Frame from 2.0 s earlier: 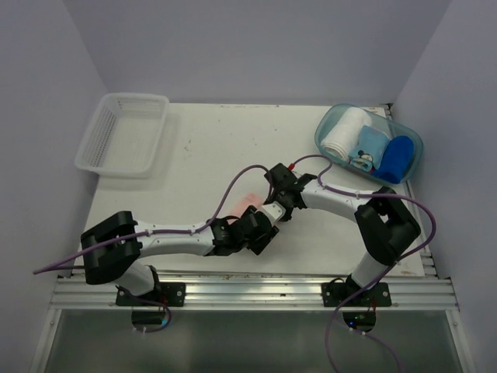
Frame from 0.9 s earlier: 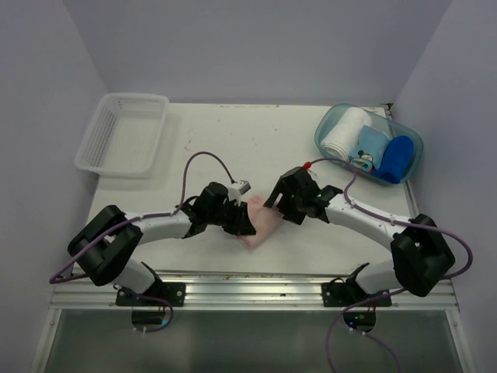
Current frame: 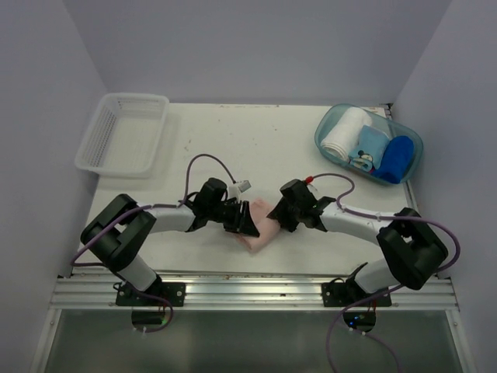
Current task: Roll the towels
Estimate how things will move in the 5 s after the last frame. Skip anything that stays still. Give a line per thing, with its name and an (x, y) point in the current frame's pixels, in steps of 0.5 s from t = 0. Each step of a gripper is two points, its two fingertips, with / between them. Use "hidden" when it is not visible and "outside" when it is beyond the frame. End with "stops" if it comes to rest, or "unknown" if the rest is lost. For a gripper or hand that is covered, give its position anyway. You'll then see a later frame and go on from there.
robot's left gripper: (253, 233)/(259, 234) (242, 213)/(256, 221) (253, 224)/(268, 242) (254, 228)/(260, 235) (251, 223)/(255, 226) (255, 229)/(258, 230) (253, 232)/(262, 233) (252, 205)/(267, 216) (259, 214)/(276, 232) (260, 215)/(276, 229) (245, 229)/(261, 245)

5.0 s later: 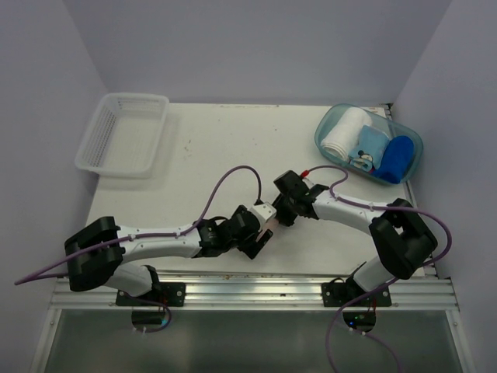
robot's left gripper: (245, 229)/(261, 245) (250, 236)/(255, 241) (247, 234)/(251, 236) (247, 237)/(250, 237) (245, 238)/(249, 238) (235, 231)/(248, 231) (239, 220)/(258, 231) (242, 230)/(262, 244) (246, 233)/(259, 241) (249, 235)/(258, 240) (251, 238)/(259, 242)
robot's right gripper: (269, 215)/(276, 220) (267, 213)/(278, 221) (264, 207)/(280, 218) (259, 210)/(276, 222) (255, 215)/(268, 225) (255, 213)/(263, 217) (256, 214)/(265, 218) (257, 216)/(265, 219) (255, 215)/(266, 220) (256, 211)/(275, 220) (257, 216)/(277, 225)

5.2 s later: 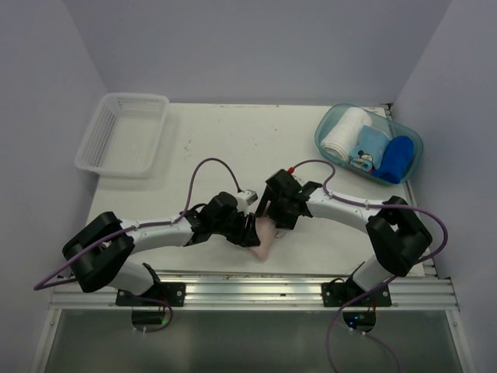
pink towel: (264, 235) (262, 231) (261, 224) (294, 187) (332, 152) (344, 129) (345, 127) (349, 135) (351, 137) stops
robot's left gripper: (251, 238)/(259, 242) (250, 237)/(261, 242) (241, 221)/(257, 227) (224, 202)/(241, 206) (219, 200)/(236, 204) (219, 200)/(236, 204) (218, 201)/(235, 204) (219, 203)/(236, 205) (219, 204)/(236, 206) (219, 204)/(236, 206) (217, 197)/(235, 200)
robot's right gripper: (257, 216)/(277, 225) (257, 219)/(266, 223) (253, 213)/(261, 216) (271, 186)/(278, 189) (343, 138)/(350, 144) (346, 116)/(351, 122) (346, 118)/(352, 124) (353, 125)/(359, 130) (352, 129)/(364, 139) (356, 126)/(373, 139) (372, 108)/(395, 125)

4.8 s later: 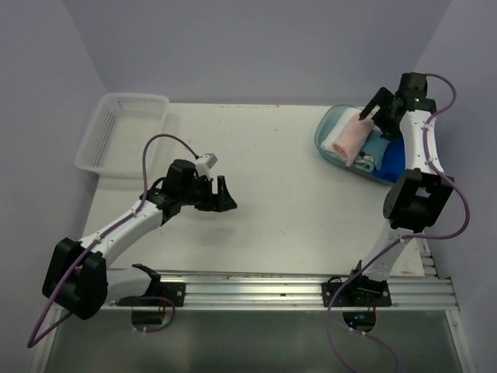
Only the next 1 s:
robot's left gripper: (219, 203)/(236, 205) (210, 167)/(231, 171) (191, 145)/(217, 149)
robot's right gripper: (362, 120)/(382, 135) (386, 116)/(413, 133) (366, 172)/(396, 187)

